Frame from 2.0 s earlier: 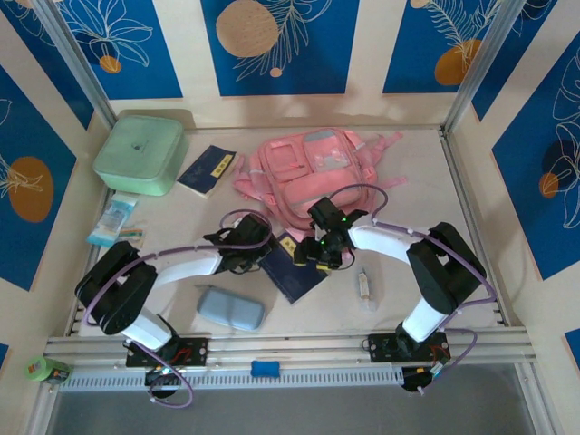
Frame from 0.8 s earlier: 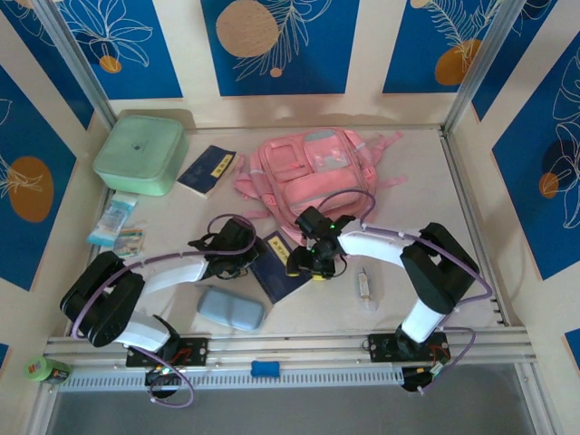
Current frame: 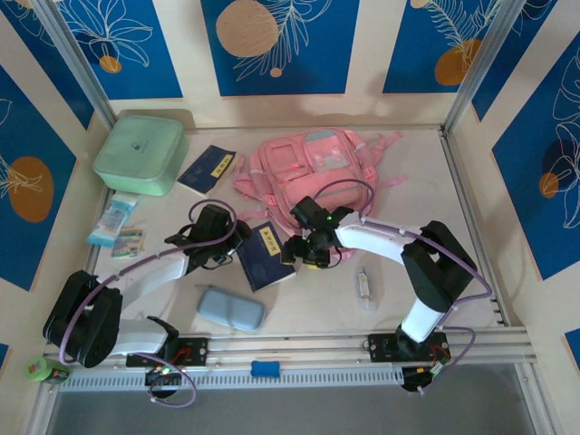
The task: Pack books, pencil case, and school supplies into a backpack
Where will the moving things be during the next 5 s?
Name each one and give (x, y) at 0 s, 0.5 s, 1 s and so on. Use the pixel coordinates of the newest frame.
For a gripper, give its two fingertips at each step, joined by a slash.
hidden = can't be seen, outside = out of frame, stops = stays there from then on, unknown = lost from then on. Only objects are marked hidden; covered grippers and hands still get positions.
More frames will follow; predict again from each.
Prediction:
navy book with yellow label: (266, 256) (263, 256) (260, 256) (257, 256) (256, 255) (256, 254) (253, 239) (256, 203) (266, 184) (272, 182) (278, 181)
left gripper: (246, 241)/(244, 245) (245, 247)/(243, 250) (244, 253)/(241, 256) (243, 259)/(240, 262) (243, 259)/(240, 262) (243, 259)/(240, 262) (238, 242)/(235, 249) (238, 213)/(232, 226) (252, 203)/(245, 215) (261, 197)/(255, 206) (269, 192)/(265, 197)
right gripper: (283, 263)/(306, 266) (274, 260)/(297, 264) (265, 257)/(288, 261) (256, 255)/(279, 258) (256, 253)/(275, 256) (260, 254)/(271, 256) (261, 238)/(266, 242) (267, 206)/(271, 212) (278, 192)/(283, 199) (280, 196)/(290, 206) (282, 200)/(296, 214)

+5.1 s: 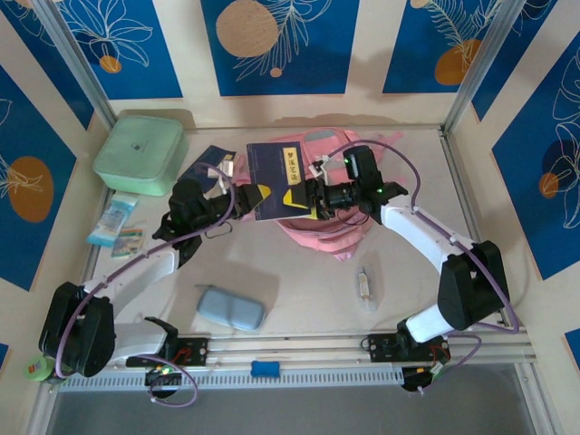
navy book with yellow label: (279, 180) (283, 181) (313, 183) (359, 194) (378, 205) (383, 208) (372, 208) (333, 201) (310, 196) (310, 193) hidden
pink backpack: (314, 187) (314, 187) (314, 187) (314, 187) (314, 187) (312, 188) (308, 192) (307, 196) stops
left gripper: (271, 191)/(267, 196) (273, 192)/(269, 199) (289, 201)/(283, 214) (319, 214)/(311, 227) (332, 216)/(325, 225) (326, 203)/(323, 207) (319, 186)/(316, 189) (314, 178)/(311, 182) (310, 174)/(308, 178) (309, 174)/(307, 178) (288, 180)/(285, 184)
right gripper: (283, 200)/(297, 216) (299, 197)/(305, 204) (324, 199)/(328, 204) (363, 209)/(366, 213) (379, 219)/(382, 223) (383, 222)/(386, 226) (374, 220)/(377, 225) (343, 208)/(348, 215) (325, 203)/(330, 210) (326, 207)/(329, 211) (307, 211)/(310, 214)

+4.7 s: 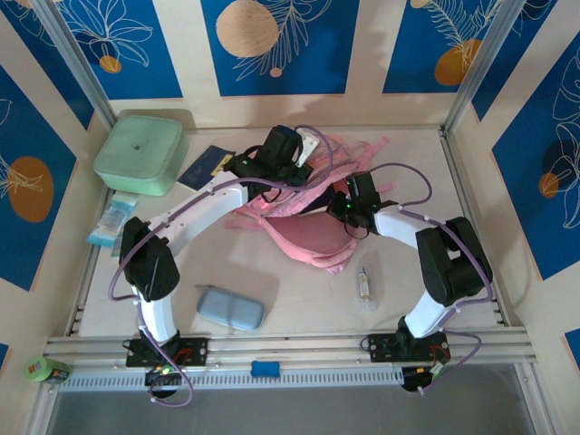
navy book with yellow label: (207, 171) (207, 171) (207, 171) (207, 171) (207, 171) (207, 171) (208, 175) (204, 206) (207, 213) (209, 220) (210, 225)
pink backpack: (305, 198) (304, 198) (303, 198) (302, 198) (305, 196) (314, 190) stops
left gripper: (309, 174)/(306, 178) (273, 184)/(271, 188) (238, 194)/(235, 199) (215, 193)/(212, 198) (223, 162)/(220, 165) (218, 154)/(216, 158) (217, 164)/(214, 168) (209, 202)/(207, 206) (212, 212)/(209, 216) (214, 222)/(211, 226) (213, 233)/(210, 237)
right gripper: (326, 208)/(329, 212) (295, 212)/(298, 216) (263, 216)/(266, 220) (245, 221)/(248, 225) (258, 215)/(262, 219) (266, 212)/(270, 216) (269, 216)/(273, 219) (271, 220)/(275, 224) (258, 216)/(265, 220) (245, 212)/(255, 215) (236, 218)/(248, 220)

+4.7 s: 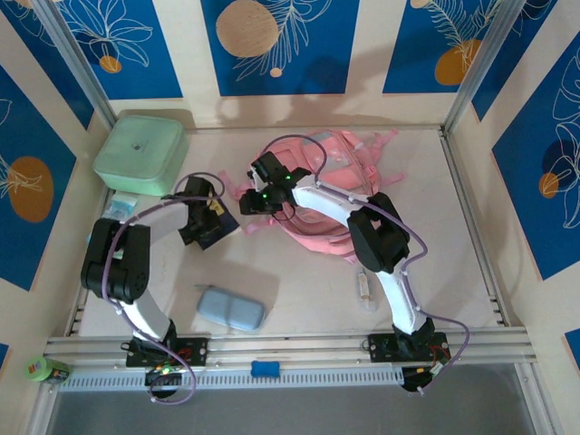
navy book with yellow label: (210, 222) (209, 227) (208, 233) (208, 232) (208, 232) (210, 231) (212, 230) (214, 229) (233, 212) (253, 195) (251, 188)
left gripper: (215, 226)/(212, 229) (211, 238)/(208, 242) (208, 250)/(205, 254) (207, 250)/(204, 254) (207, 250)/(204, 254) (207, 247)/(204, 251) (208, 243)/(205, 249) (208, 240)/(205, 247) (223, 219)/(217, 230) (238, 197)/(229, 213) (245, 191)/(240, 200)
right gripper: (241, 210)/(252, 214) (232, 222)/(246, 225) (224, 235)/(239, 236) (220, 237)/(237, 237) (217, 234)/(232, 234) (218, 232)/(230, 232) (219, 230)/(227, 231) (220, 227)/(225, 229) (244, 212)/(248, 215) (267, 196)/(271, 200) (274, 197)/(279, 202)

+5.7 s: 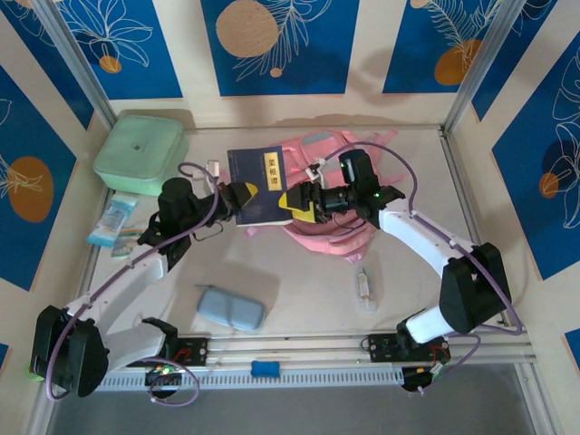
navy book with yellow label: (260, 186) (266, 180) (268, 182) (311, 189) (354, 196) (387, 201) (377, 199) (353, 198) (331, 205) (337, 215) (323, 211)
pink backpack: (314, 189) (314, 189) (314, 189) (314, 189) (314, 189) (314, 189) (308, 189) (292, 194) (286, 196) stops
left gripper: (257, 189)/(254, 194) (263, 184)/(259, 189) (266, 185)/(262, 190) (294, 196)/(288, 203) (322, 207)/(314, 216) (343, 215)/(335, 224) (333, 209)/(329, 212) (307, 182)/(304, 186) (302, 172)/(298, 176) stops
right gripper: (278, 204)/(294, 217) (281, 196)/(300, 212) (285, 200)/(291, 205) (323, 206)/(327, 210) (360, 212)/(363, 216) (389, 216)/(391, 220) (380, 216)/(383, 220) (362, 220)/(364, 224) (343, 229)/(346, 232) (347, 234)/(350, 236) (332, 225)/(335, 229)

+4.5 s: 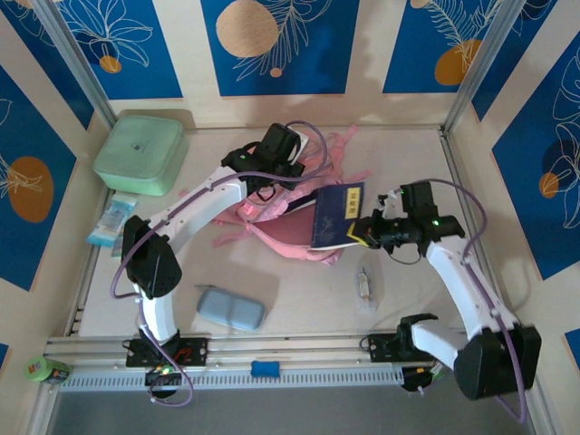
navy book with yellow label: (337, 216) (322, 210) (303, 202) (297, 200) (297, 200) (295, 195) hidden hidden hidden hidden hidden
left gripper: (302, 172)/(298, 176) (298, 169)/(294, 173) (295, 169)/(291, 172) (291, 169)/(288, 172) (289, 169)/(286, 172) (289, 169)/(285, 172) (292, 170)/(287, 178) (297, 172)/(290, 186) (249, 211)/(241, 222) (245, 218)/(235, 231) (246, 218)/(241, 226)
right gripper: (347, 234)/(350, 237) (330, 225)/(334, 228) (314, 207)/(319, 214) (317, 216)/(325, 224) (320, 216)/(325, 221) (315, 213)/(318, 217) (320, 216)/(324, 219) (332, 218)/(336, 222) (319, 244)/(324, 247) (305, 249)/(315, 253) (310, 230)/(319, 239)

